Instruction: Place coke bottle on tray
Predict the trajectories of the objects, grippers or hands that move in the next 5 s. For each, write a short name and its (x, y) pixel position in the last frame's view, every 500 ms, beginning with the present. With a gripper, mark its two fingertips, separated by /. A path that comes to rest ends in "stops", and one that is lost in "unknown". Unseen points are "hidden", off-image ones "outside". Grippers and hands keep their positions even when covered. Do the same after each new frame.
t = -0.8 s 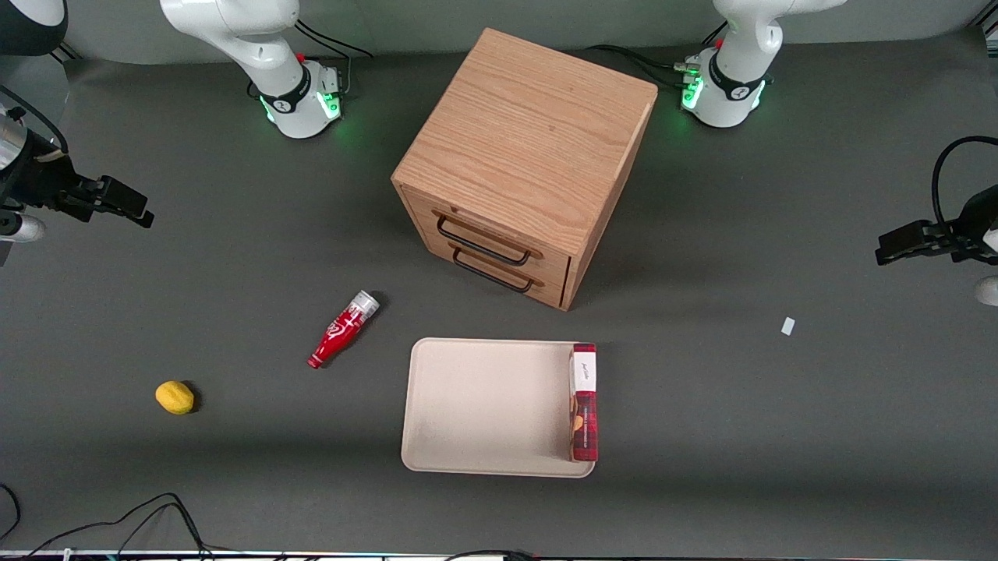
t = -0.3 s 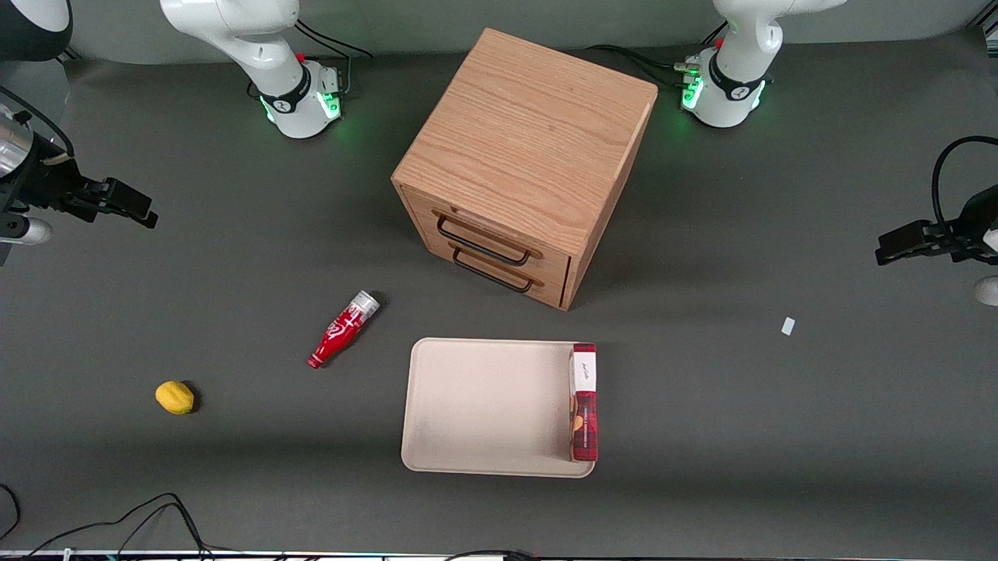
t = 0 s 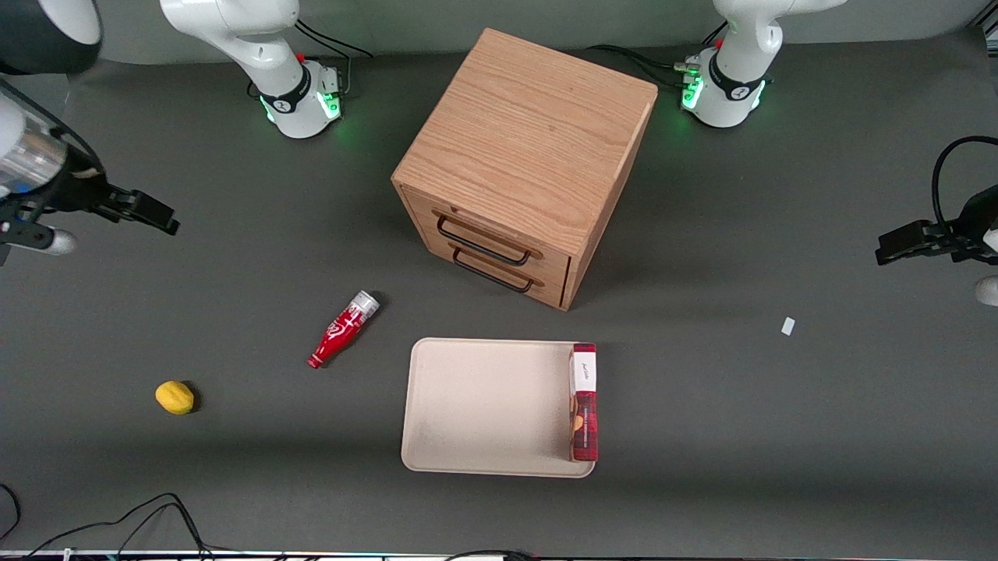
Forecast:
red coke bottle: (345, 327) (345, 327) (345, 327) (345, 327) (345, 327) (345, 327) (343, 326) (331, 328) (347, 334) (393, 345) (419, 380)
gripper: (122, 218)/(173, 229) (231, 250)/(273, 269) (292, 278)/(324, 299) (312, 296)/(340, 319) (328, 309)/(354, 332) (333, 320)/(361, 341) (343, 323)/(359, 334) (331, 321)/(348, 333) (330, 327)/(351, 339) (388, 334)/(412, 343) (412, 372)/(436, 377)

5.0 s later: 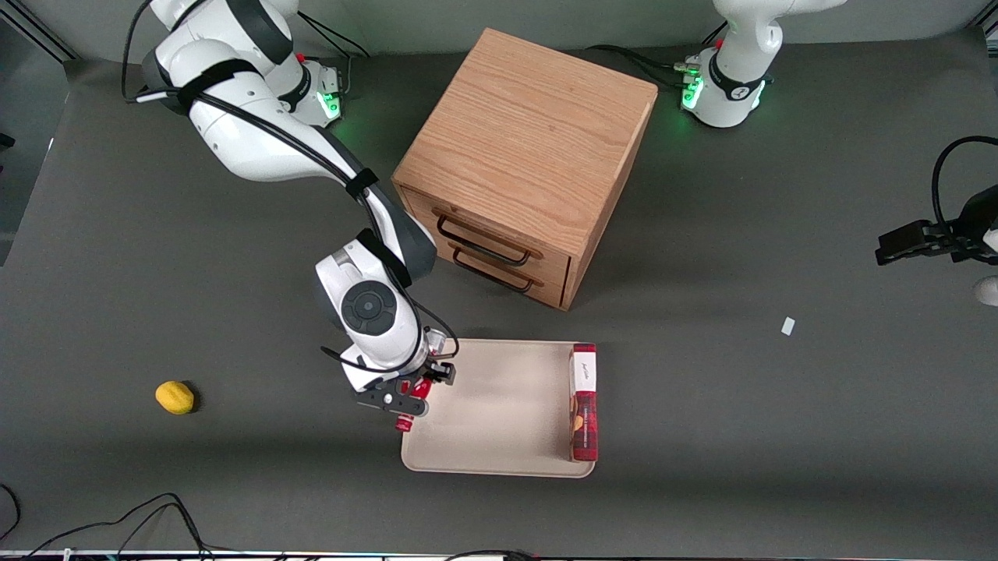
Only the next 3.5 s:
red coke bottle: (421, 382) (438, 397) stops
gripper: (413, 374)/(437, 379) (433, 396)/(456, 398) (436, 403)/(459, 403) (433, 403)/(461, 403) (425, 404)/(467, 404) (416, 403)/(460, 403) (328, 360)/(378, 364) (206, 281)/(263, 283)

